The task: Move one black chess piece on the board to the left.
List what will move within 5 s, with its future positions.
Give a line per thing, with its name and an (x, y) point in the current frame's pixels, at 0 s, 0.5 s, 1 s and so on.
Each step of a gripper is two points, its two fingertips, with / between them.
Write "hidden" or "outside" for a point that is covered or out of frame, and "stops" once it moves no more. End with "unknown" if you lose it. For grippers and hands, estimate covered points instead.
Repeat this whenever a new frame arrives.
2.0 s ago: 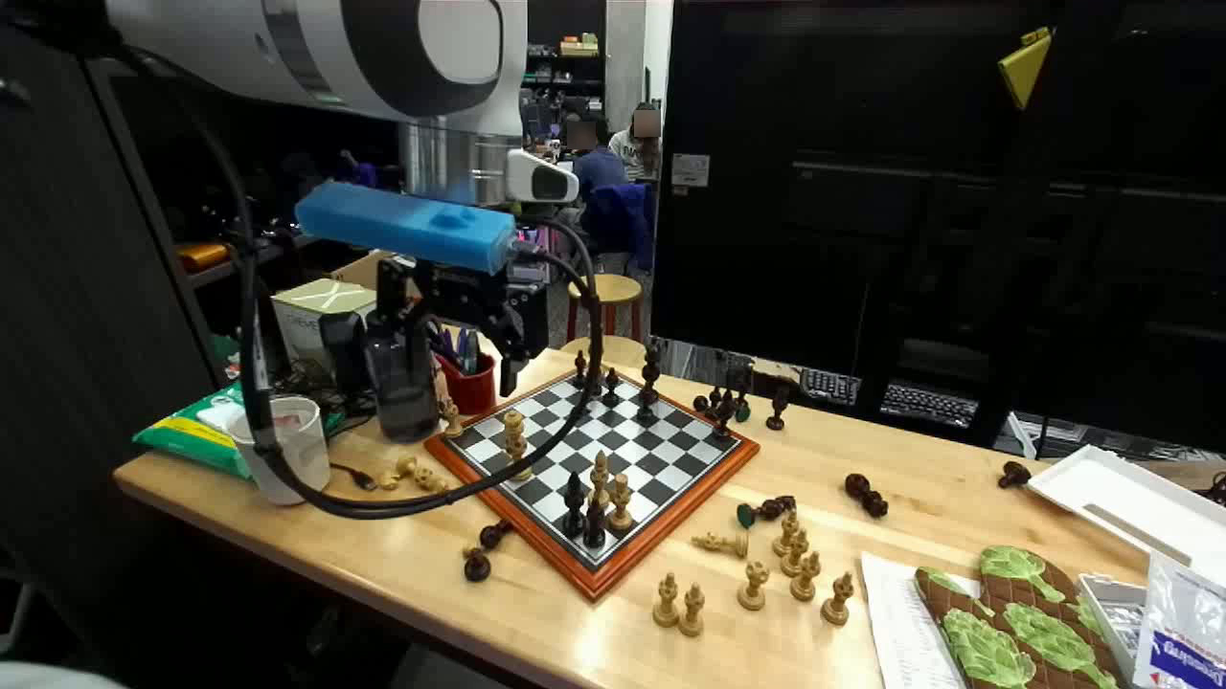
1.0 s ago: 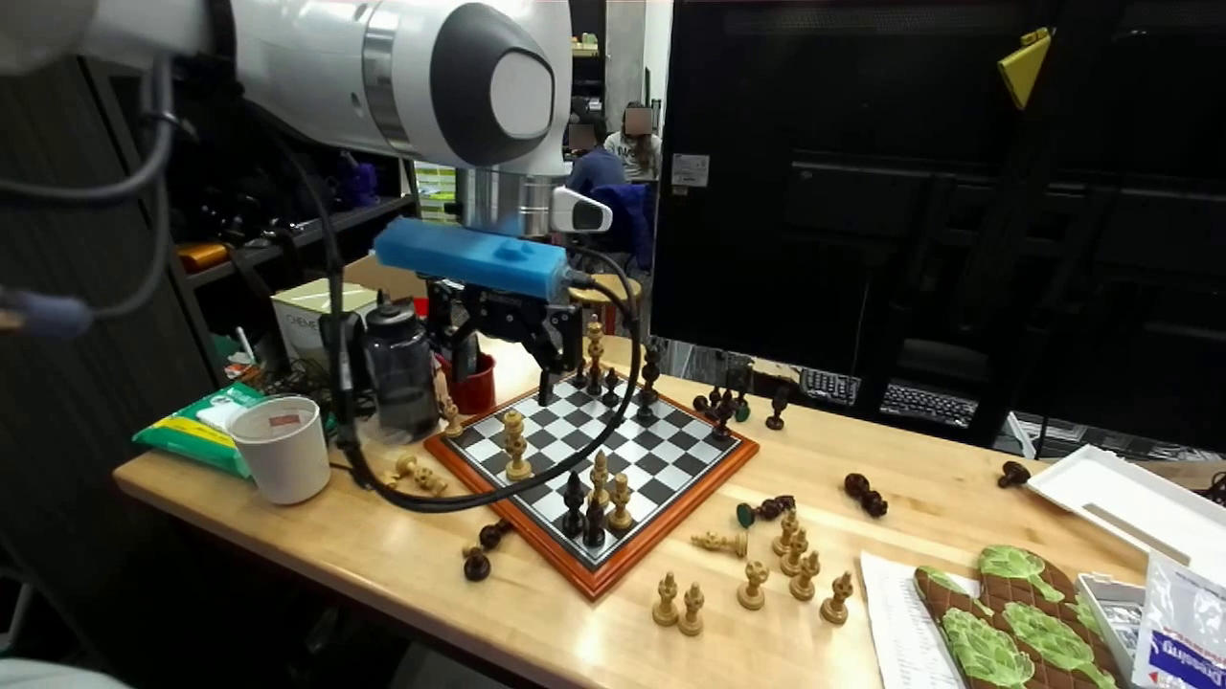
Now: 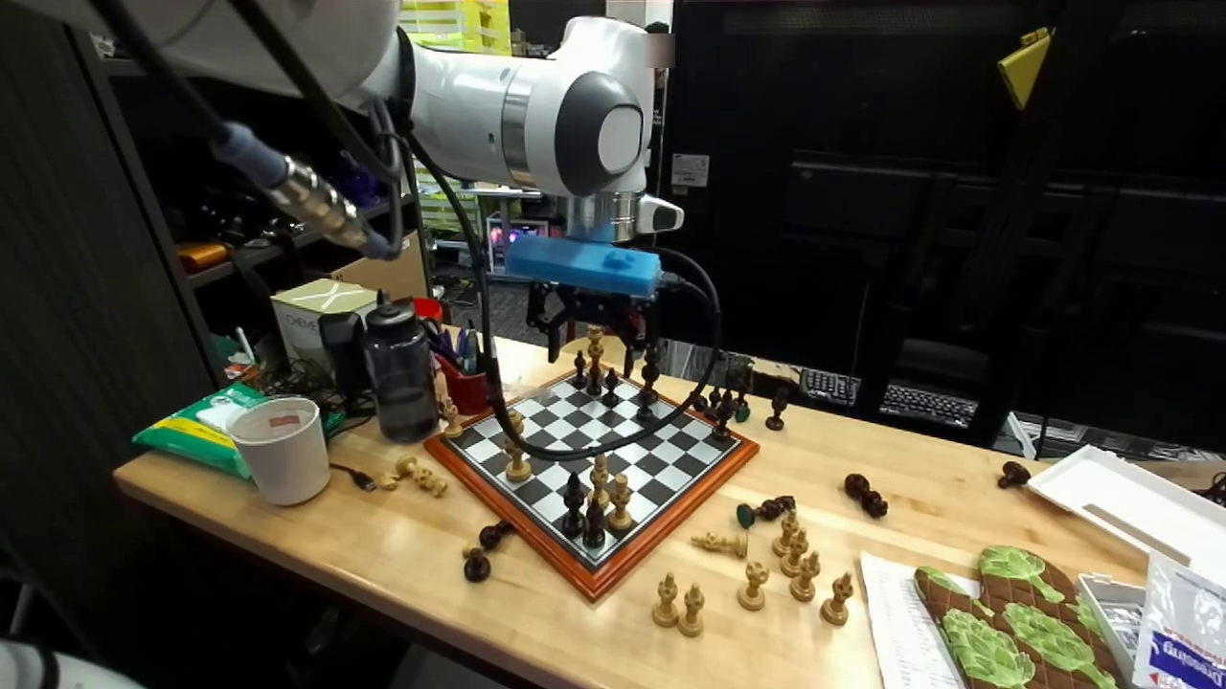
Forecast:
gripper: (625, 377)/(557, 364) (660, 370)/(592, 357) (724, 361)/(655, 352) (740, 367)/(673, 359) (741, 369)/(676, 361) (754, 385)/(694, 377) (756, 394)/(699, 385) (754, 402)/(698, 392) (752, 409)/(697, 398) (745, 416)/(707, 408) (727, 411)/(712, 408)

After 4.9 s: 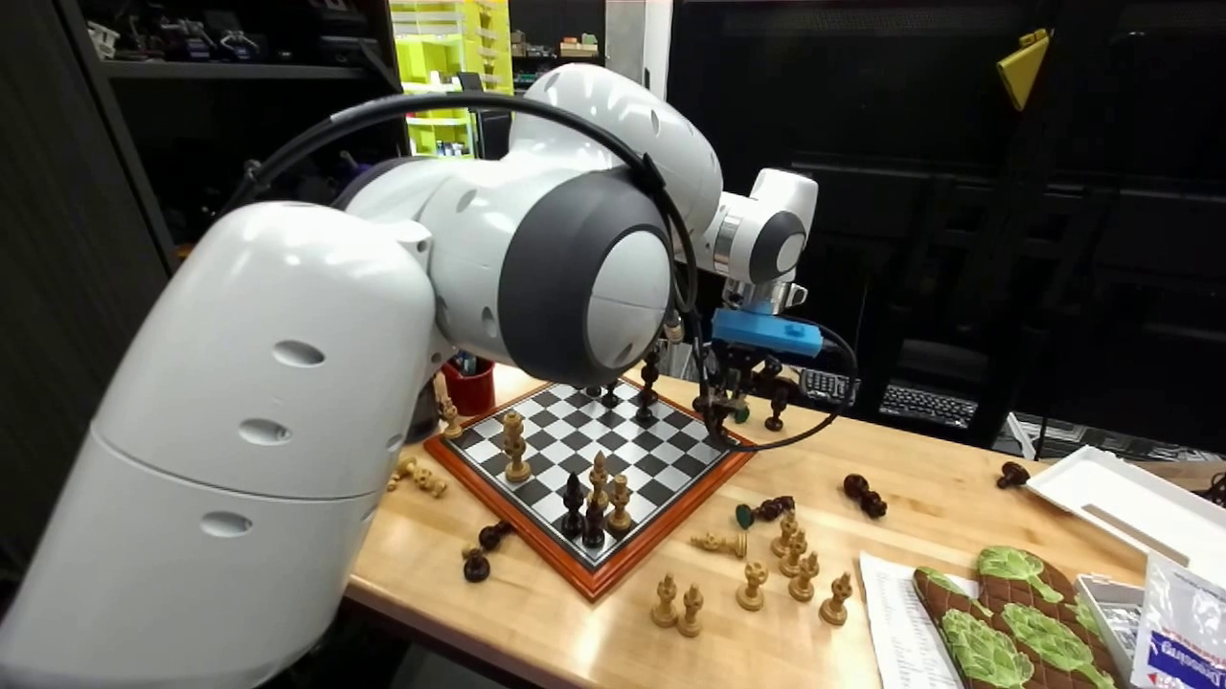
black chess piece: (718, 415) (711, 412) (700, 403) (689, 396) (681, 395) stops
gripper: (728, 411)/(713, 408) (720, 407)/(705, 404) (709, 391)/(694, 388) (699, 389)/(684, 386) (692, 389)/(677, 387) stops

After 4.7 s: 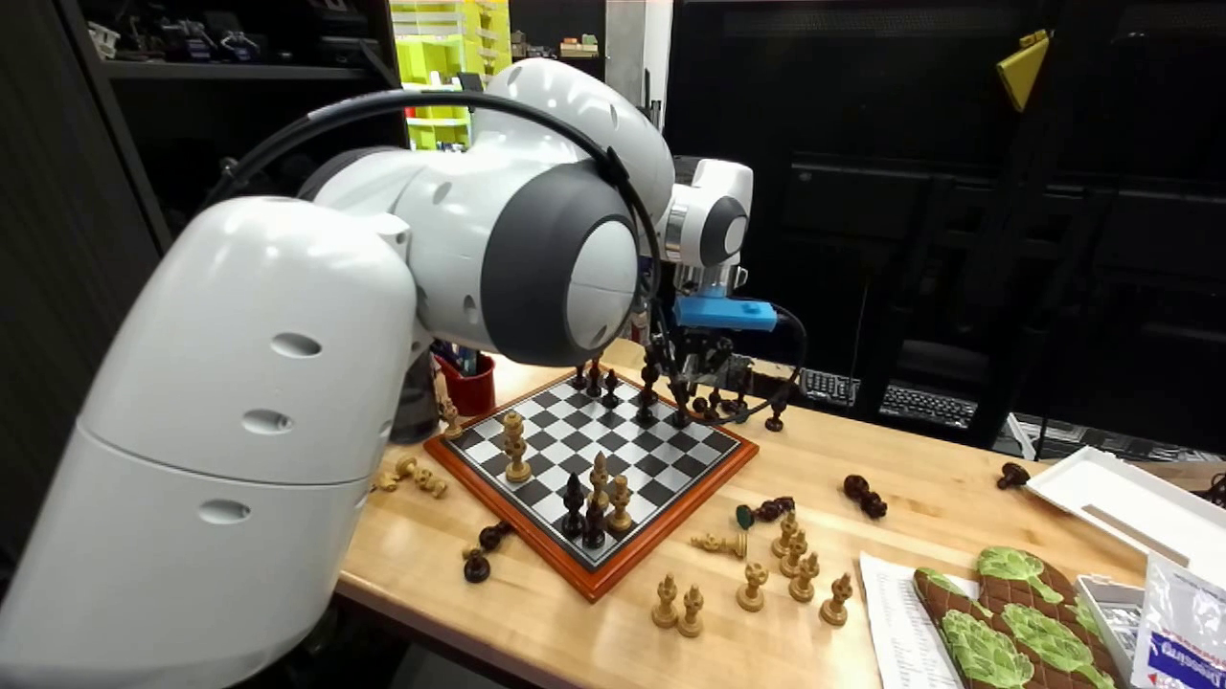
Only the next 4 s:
gripper: (689, 394)/(674, 394) (689, 393)/(675, 392) (689, 393)/(675, 392) (689, 394)/(675, 393) (694, 396)/(668, 394) (707, 388)/(657, 386) (707, 367)/(655, 363) (696, 356)/(639, 348) (686, 371)/(627, 359)

